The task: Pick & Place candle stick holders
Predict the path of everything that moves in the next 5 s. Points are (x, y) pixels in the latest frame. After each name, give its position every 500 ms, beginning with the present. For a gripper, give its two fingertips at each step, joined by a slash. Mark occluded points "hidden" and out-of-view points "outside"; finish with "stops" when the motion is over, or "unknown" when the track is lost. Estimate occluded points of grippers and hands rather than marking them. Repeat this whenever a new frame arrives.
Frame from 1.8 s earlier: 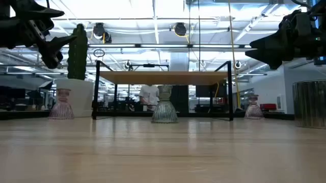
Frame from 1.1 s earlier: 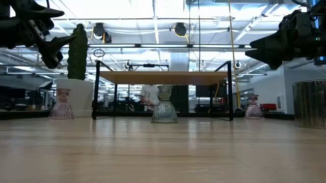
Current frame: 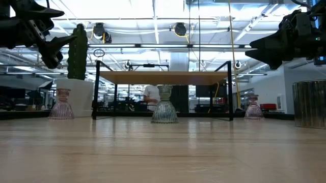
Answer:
robot's left gripper: (76, 37)/(64, 14) (76, 37)/(64, 14) (81, 40)/(71, 21) (81, 40)/(72, 21) (82, 40)/(74, 20) (83, 29)/(78, 10) (80, 42)/(86, 29) (57, 64)/(69, 60) (46, 70)/(62, 71) (45, 76)/(61, 79) (44, 80)/(61, 84)
robot's right gripper: (250, 60)/(247, 66) (250, 60)/(247, 66) (250, 60)/(247, 66) (249, 58)/(247, 65) (249, 55)/(247, 62) stops

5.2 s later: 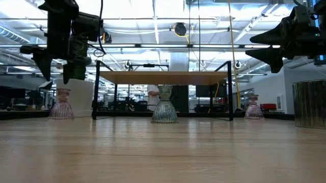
pink glass candlestick holder: (62, 105) (62, 105) (63, 105) (64, 105) (62, 104) (57, 103) (47, 103) (49, 103) (44, 97) (103, 52) (134, 27)
robot's left gripper: (48, 81)/(64, 85) (47, 84)/(64, 88) (46, 95)/(62, 98) (53, 97)/(59, 97) (54, 97)/(56, 98) (56, 90)/(57, 90) (48, 89)/(49, 89) (52, 88)/(53, 88) (48, 82)/(49, 82) (97, 38)/(97, 37) (128, 10)/(128, 9)

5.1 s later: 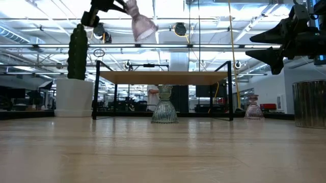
pink glass candlestick holder: (141, 22) (148, 37) (137, 55) (130, 62) (129, 66) stops
robot's left gripper: (130, 13)/(131, 12) (143, 27)/(144, 26) (136, 50)/(136, 50) (128, 53)/(129, 53) (129, 58)/(129, 58) (127, 59)/(128, 59) (125, 60)/(129, 59) (122, 53)/(128, 51) (130, 32)/(135, 28) (137, 23)/(141, 18) (130, 1)/outside
robot's right gripper: (249, 52)/(247, 64) (249, 52)/(247, 64) (249, 52)/(247, 64) (249, 53)/(247, 64) (249, 53)/(247, 64) (249, 53)/(247, 64) (249, 52)/(247, 64) (249, 52)/(247, 64) (249, 46)/(247, 58) (256, 10)/(256, 20) (239, 25)/(248, 29)

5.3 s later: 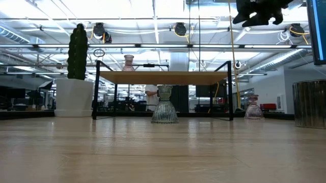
robot's right gripper: (234, 23)/(243, 26) (236, 38)/(243, 41) (244, 66)/(252, 66) (250, 80)/(258, 80) (250, 86)/(260, 87) (249, 89)/(259, 90) (250, 90)/(260, 91) (251, 91)/(260, 92) (252, 92)/(259, 93) (252, 93)/(259, 93) (252, 96)/(260, 96)

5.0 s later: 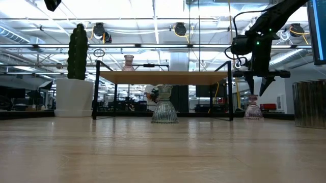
pink glass candlestick holder: (254, 108) (252, 108) (252, 107) (253, 92) (233, 55) (201, 36) (176, 34) (160, 26) (158, 28) (158, 29) (156, 26)
robot's left gripper: outside outside outside outside (105, 9)/(105, 1) outside outside (156, 4)/(158, 3) (160, 10)/(163, 9) (162, 19)/(168, 18) (167, 27)/(173, 25)
robot's right gripper: (252, 96)/(260, 96) (256, 100)/(257, 100) (256, 98)/(257, 98) (254, 83)/(255, 83) (243, 47)/(244, 47) (210, 23)/(211, 23) (187, 29)/(187, 30) (171, 21)/(172, 22) (170, 23)/(170, 24) (170, 24)/(170, 25) (168, 19)/(169, 20)

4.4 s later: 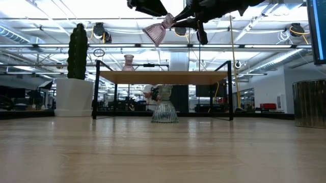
pink glass candlestick holder: (159, 29) (156, 25) (157, 28) (155, 30) (152, 33) (152, 33) (156, 50) (155, 62) (155, 67) stops
robot's left gripper: (162, 17)/(168, 16) (167, 25)/(173, 23) (169, 26)/(172, 25) (169, 28)/(172, 26) (163, 34)/(166, 33) (157, 26)/(162, 25) (161, 49)/(167, 49) (157, 58)/(163, 58) (157, 64)/(163, 64) (155, 63)/(164, 64) (155, 59)/(164, 61)
robot's right gripper: (170, 24)/(170, 25) (168, 19)/(169, 20) (169, 21)/(169, 22) (168, 18)/(169, 22) (168, 17)/(171, 27) outside/(171, 4) outside/(173, 2) outside/(173, 7) outside/(174, 7) stops

